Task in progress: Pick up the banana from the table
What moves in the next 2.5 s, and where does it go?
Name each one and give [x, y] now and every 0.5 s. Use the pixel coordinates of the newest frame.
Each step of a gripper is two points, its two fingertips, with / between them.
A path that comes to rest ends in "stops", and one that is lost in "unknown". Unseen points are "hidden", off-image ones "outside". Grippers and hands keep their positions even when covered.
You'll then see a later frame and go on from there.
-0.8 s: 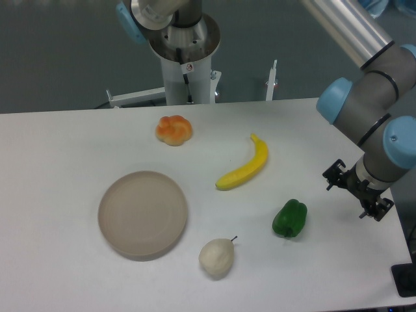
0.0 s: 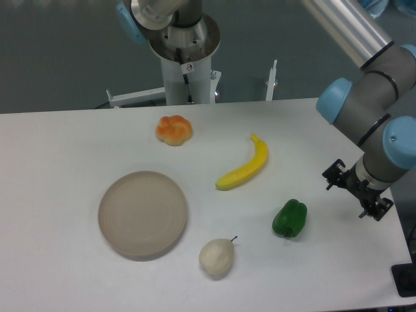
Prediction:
yellow banana: [247, 167] [247, 167] [247, 167] [247, 167] [256, 166] [266, 166]
gripper: [362, 214]/[332, 189] [340, 194]/[311, 169] [304, 176]/[278, 154] [267, 171]/[242, 152] [253, 170]/[251, 168] [288, 160]/[288, 160]

